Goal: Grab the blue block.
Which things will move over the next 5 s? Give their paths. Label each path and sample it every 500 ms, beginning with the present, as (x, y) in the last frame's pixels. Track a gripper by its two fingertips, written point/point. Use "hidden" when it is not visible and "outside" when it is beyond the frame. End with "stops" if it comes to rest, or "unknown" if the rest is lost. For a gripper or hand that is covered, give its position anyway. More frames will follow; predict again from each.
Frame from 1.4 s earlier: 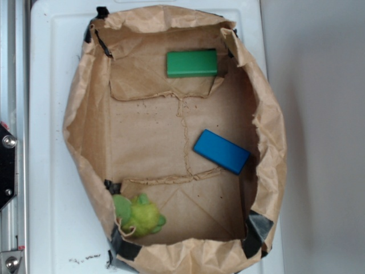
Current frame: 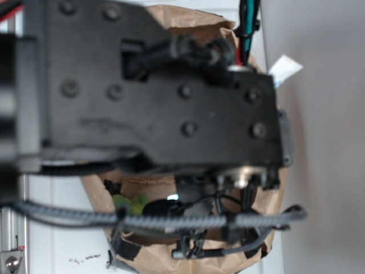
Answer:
black robot gripper: (185, 197)/(187, 117) (194, 193)/(197, 112) (196, 176)/(200, 98) (194, 158)/(201, 90) (197, 153)/(208, 91) (180, 158)/(194, 95) (163, 163)/(180, 98) (182, 172)/(197, 111) (198, 177)/(212, 124) (202, 176)/(215, 126) (225, 174)/(234, 137)

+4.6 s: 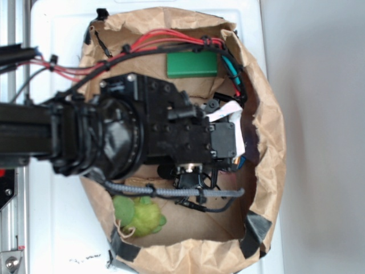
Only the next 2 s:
blue block: (221, 151) hidden hidden hidden (216, 146)
black robot gripper: (202, 176)/(216, 127) (224, 173)/(233, 137) (220, 170)/(229, 134) (215, 166)/(224, 131) (211, 163)/(220, 129)

